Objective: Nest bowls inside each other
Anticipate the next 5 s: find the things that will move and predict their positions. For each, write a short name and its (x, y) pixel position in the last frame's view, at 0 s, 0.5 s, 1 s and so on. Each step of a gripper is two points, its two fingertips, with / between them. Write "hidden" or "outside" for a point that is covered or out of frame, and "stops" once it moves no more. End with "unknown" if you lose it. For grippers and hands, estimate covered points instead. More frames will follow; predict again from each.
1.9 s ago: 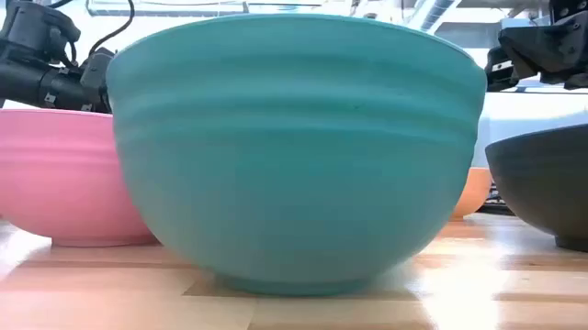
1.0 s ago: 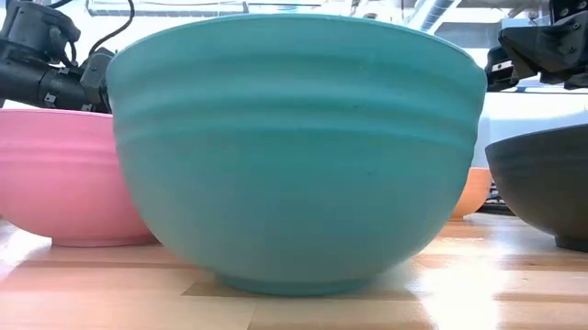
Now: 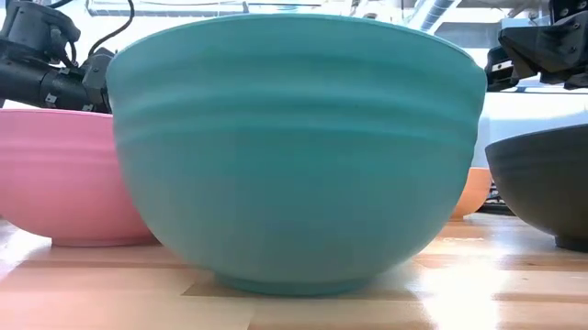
left gripper: (175, 121)/(169, 125) (176, 119)/(171, 123) (153, 74)/(153, 76) (130, 28)/(134, 29) (150, 19)/(155, 20) (175, 18)/(180, 19) (187, 14)/(193, 15) (187, 18)/(193, 19) stops
right gripper: (452, 92)/(458, 97) (452, 92)/(458, 97) outside outside (469, 3)/(478, 3) (465, 20)/(482, 35) (443, 63)/(469, 78) (426, 110)/(464, 120) (435, 154)/(472, 159) (435, 154)/(474, 156) (429, 154)/(465, 159)

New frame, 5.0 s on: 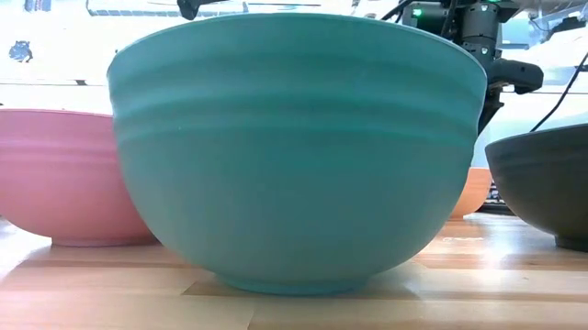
left gripper: (187, 18)/(192, 20) (186, 18)/(192, 20) (185, 18)/(191, 19) (185, 18)/(190, 20) (185, 17)/(191, 19) (186, 16)/(192, 18) outside (152, 6)/(158, 6) (149, 9)/(155, 10) (158, 27)/(169, 28) (176, 53)/(195, 53)
right gripper: (429, 154)/(465, 159) (426, 168)/(448, 172) (420, 167)/(427, 169) (395, 138)/(402, 140) (380, 131)/(388, 133) (366, 124)/(373, 126) (362, 124)/(377, 126) (362, 98)/(386, 100) (354, 33)/(370, 34) outside outside

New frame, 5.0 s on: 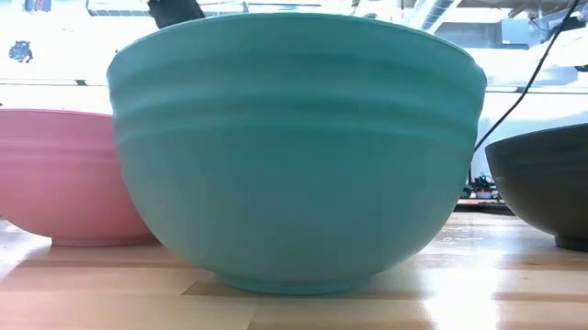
pink bowl: (92, 175) (92, 175) (92, 175) (92, 175) (92, 175) (92, 175) (92, 175) (68, 173) (61, 172) stops
left gripper: (176, 53)/(195, 53) (191, 92)/(220, 90) (191, 128)/(228, 126) (194, 136)/(231, 133) (196, 144)/(233, 140) (205, 144)/(239, 139) (206, 138)/(239, 133) (199, 160)/(234, 156) (214, 156)/(247, 149) (227, 151)/(254, 145) (236, 157)/(250, 155)

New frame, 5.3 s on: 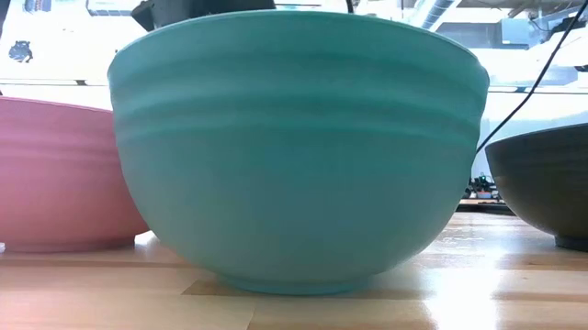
left gripper: (241, 160)/(248, 160) (243, 152)/(251, 152) (261, 82)/(269, 82) (275, 34)/(282, 33) (314, 44)/(322, 42) (362, 84)/(370, 83) (363, 111)/(371, 110) (362, 115)/(374, 114) (351, 109)/(380, 108) (348, 97)/(381, 96) (356, 72)/(388, 74)
right gripper: outside outside outside outside outside (515, 22)/(523, 22) (517, 27)/(526, 27) (517, 27)/(526, 27) (517, 27)/(526, 27) (515, 29)/(523, 28) (488, 42)/(496, 44)

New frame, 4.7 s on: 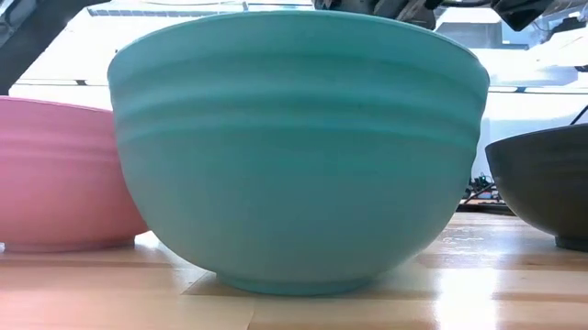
dark grey bowl: (577, 184) (577, 184) (577, 184) (577, 184) (574, 184) (563, 159) (530, 31) (474, 15) (439, 16) (416, 29) (404, 35)
left gripper: (349, 92)/(382, 92) (361, 60)/(392, 62) (340, 50)/(369, 53) (339, 50)/(368, 53) outside outside outside (304, 8)/(312, 9) outside outside outside
right gripper: (514, 30)/(522, 29) (471, 50)/(480, 53) (481, 78)/(502, 94) (519, 120)/(548, 112) (525, 148)/(548, 136) (513, 163)/(524, 159) outside outside outside outside outside

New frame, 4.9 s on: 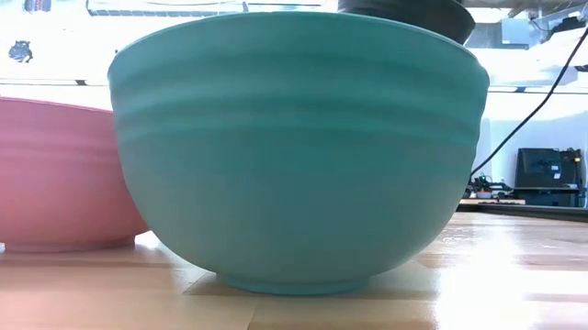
left gripper: outside (167, 16)/(174, 20) (171, 22)/(180, 23) (173, 24)/(182, 25) (185, 42)/(202, 40) (191, 51)/(211, 49) (195, 56)/(215, 55) (198, 62)/(219, 60) stops
right gripper: outside (386, 69)/(397, 71) (381, 98)/(392, 100) (376, 111)/(393, 112) (368, 109)/(393, 111) (362, 106)/(390, 107) (358, 102)/(386, 104) (354, 99)/(381, 101) (329, 105)/(355, 108) (318, 103)/(343, 105) (320, 103)/(346, 105)

